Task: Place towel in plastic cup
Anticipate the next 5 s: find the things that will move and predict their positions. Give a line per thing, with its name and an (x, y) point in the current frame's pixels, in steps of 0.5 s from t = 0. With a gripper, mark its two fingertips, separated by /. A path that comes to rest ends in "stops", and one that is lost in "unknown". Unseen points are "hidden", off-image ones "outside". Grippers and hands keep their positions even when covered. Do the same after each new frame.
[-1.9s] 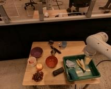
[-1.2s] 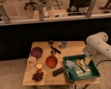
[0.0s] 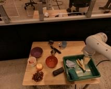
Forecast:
robot's right gripper: (84, 64)/(81, 52) (82, 65)/(80, 53) (80, 64)/(79, 56) (78, 65)/(77, 57) (76, 66)/(74, 58) (74, 66)/(72, 58) (73, 67)/(72, 57) (72, 68)/(71, 59) (71, 69)/(70, 59) (70, 67)/(70, 62) (71, 66)/(70, 63)

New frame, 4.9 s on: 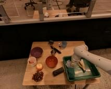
light blue towel: (70, 64) (71, 63) (71, 60) (71, 56) (71, 53) (70, 51) (68, 48) (67, 45) (66, 44) (66, 43) (65, 42)
robot's right gripper: (71, 66)/(70, 63) (72, 65)/(72, 62) (74, 59)/(74, 56) (72, 55)/(71, 52) (71, 55)/(71, 52) (70, 53)/(70, 50) (69, 50)/(69, 47) (68, 47)/(68, 45) (68, 46)/(68, 44) (67, 46)/(67, 43) (66, 44)/(66, 42)

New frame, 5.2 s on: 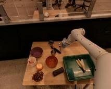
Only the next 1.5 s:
robot's right gripper: (66, 44)/(67, 41) (66, 46)/(67, 39) (65, 46)/(67, 37) (66, 46)/(68, 37)

